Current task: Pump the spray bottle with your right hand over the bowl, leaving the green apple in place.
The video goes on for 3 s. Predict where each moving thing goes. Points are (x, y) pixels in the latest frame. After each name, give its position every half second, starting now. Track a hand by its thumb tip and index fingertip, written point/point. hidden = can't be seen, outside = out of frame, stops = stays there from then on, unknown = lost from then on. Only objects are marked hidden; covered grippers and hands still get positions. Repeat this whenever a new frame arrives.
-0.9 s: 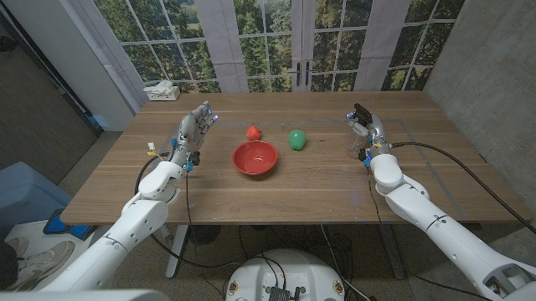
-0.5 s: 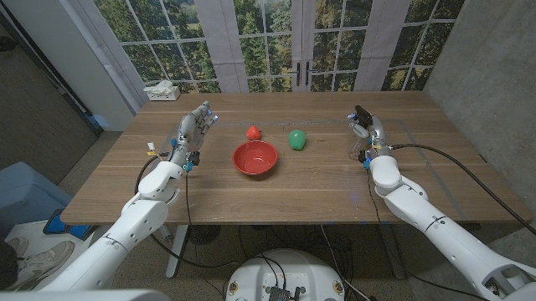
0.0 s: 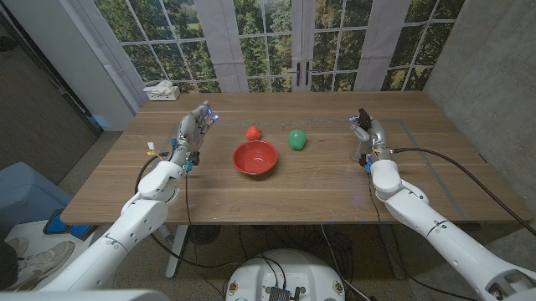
right robot hand: (352, 126)/(357, 116) (354, 128)/(358, 119) (353, 123)/(363, 114) (352, 118)/(367, 110) (353, 112)/(373, 102) (356, 107)/(379, 89) (358, 102)/(386, 77)

